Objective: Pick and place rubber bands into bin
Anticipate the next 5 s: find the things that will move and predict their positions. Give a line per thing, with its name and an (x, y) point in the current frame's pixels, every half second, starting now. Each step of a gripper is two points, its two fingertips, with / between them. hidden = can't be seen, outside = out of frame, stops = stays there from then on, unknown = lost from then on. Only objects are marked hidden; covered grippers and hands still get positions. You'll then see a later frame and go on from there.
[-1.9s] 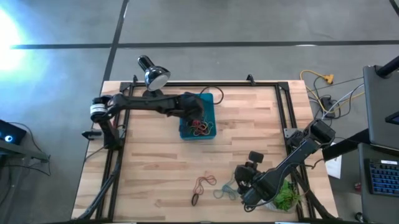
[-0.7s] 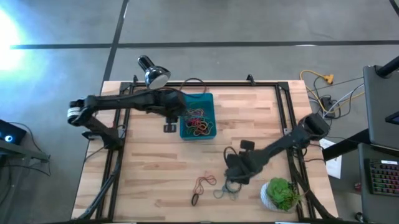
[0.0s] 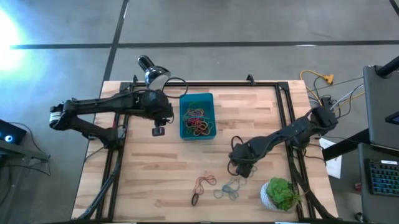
robot's left gripper: (169, 115)/(169, 119) (171, 114)/(171, 119) (173, 114)/(173, 118) (174, 113)/(174, 117) (174, 113)/(174, 117) (174, 112)/(174, 116) (174, 112)/(174, 116) (174, 112)/(174, 117) (178, 110)/(178, 114) (180, 109)/(180, 114) (182, 139)/(181, 143)
robot's right gripper: (246, 164)/(248, 160) (248, 167)/(252, 161) (250, 168)/(253, 164) (252, 166)/(252, 166) (239, 162)/(239, 162) (221, 136)/(221, 136) (209, 112)/(209, 112) (206, 106)/(206, 106) (205, 109)/(205, 109) (202, 114)/(203, 111) (209, 138)/(208, 131)

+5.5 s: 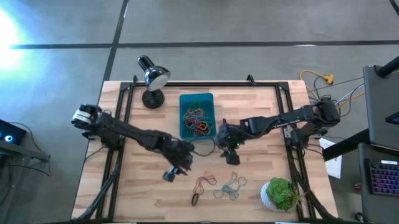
black rubber band: (195, 199) (195, 199) (195, 199) (195, 199) (194, 199) (194, 192) (195, 160) (197, 127) (199, 114) (204, 113) (207, 114)
robot's left gripper: (189, 169)/(187, 173) (195, 181)/(193, 185) (198, 191)/(195, 195) (199, 193)/(197, 197) (198, 194)/(196, 198) (198, 196)/(198, 196) (201, 150)/(201, 150) (199, 112)/(199, 112) (200, 112)/(200, 112) (199, 107)/(199, 111) (194, 105)/(194, 109)
robot's right gripper: (220, 156)/(219, 149) (233, 168)/(233, 161) (240, 165)/(242, 158) (241, 164)/(243, 157) (241, 164)/(242, 157) (240, 163)/(242, 157) (239, 162)/(241, 155) (235, 161)/(237, 154) (234, 159)/(236, 152) (234, 159)/(236, 152) (230, 160)/(231, 153)

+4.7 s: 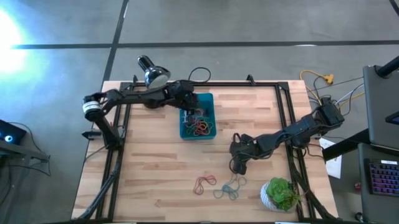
robot's left gripper: (199, 106)/(199, 110) (188, 109)/(188, 113) (177, 132)/(176, 136) (174, 140)/(173, 145) (174, 143)/(173, 148) stops
robot's right gripper: (234, 159)/(235, 153) (230, 163)/(230, 155) (232, 174)/(233, 166) (229, 175)/(229, 167) (231, 180)/(231, 173) (231, 185)/(231, 178) (234, 183)/(234, 177) (234, 180)/(234, 176) (234, 174)/(234, 174) (233, 161)/(233, 161) (230, 149)/(230, 149)

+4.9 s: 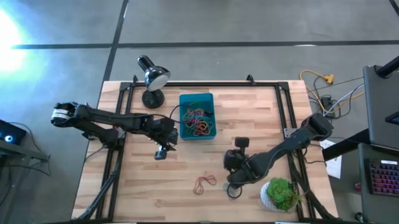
robot's right gripper: (231, 152)/(231, 152) (222, 135)/(222, 135) (211, 119)/(211, 119) (201, 114)/(201, 114) (202, 115)/(202, 115) (199, 118)/(200, 115) (199, 120)/(200, 113) (198, 120)/(200, 112) (196, 117)/(198, 111) (197, 124)/(198, 117) (197, 125)/(199, 118)

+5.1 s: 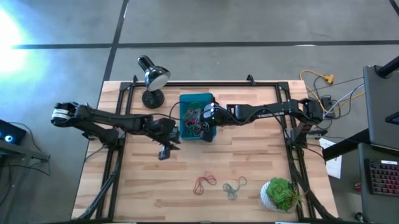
red rubber band: (204, 184) (204, 184) (204, 184) (204, 184) (204, 184) (204, 184) (203, 184) (203, 184) (202, 183) (206, 176) (209, 171)
robot's left gripper: (180, 143)/(180, 148) (175, 146)/(174, 151) (176, 147)/(175, 152) (183, 160)/(181, 165) stops
robot's right gripper: (198, 125)/(199, 119) (196, 126)/(198, 119) (196, 140)/(197, 133) (209, 167)/(208, 159) (206, 184)/(206, 176) (206, 182)/(206, 177) (206, 181)/(206, 177) (207, 179)/(207, 178) (207, 176)/(207, 176) (207, 165)/(207, 165) (217, 161)/(217, 161)

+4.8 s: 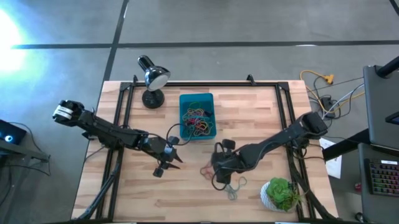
red rubber band: (208, 171) (211, 170) (214, 169) (216, 169) (218, 168) stops
robot's right gripper: (216, 161)/(216, 161) (211, 163)/(211, 163) (215, 158)/(215, 158) (215, 164)/(215, 164) (225, 158)/(225, 158) (238, 146)/(238, 146) (233, 148)/(234, 146) (232, 154)/(234, 149) (231, 159)/(232, 154) (232, 161)/(232, 160) (227, 161)/(227, 161)

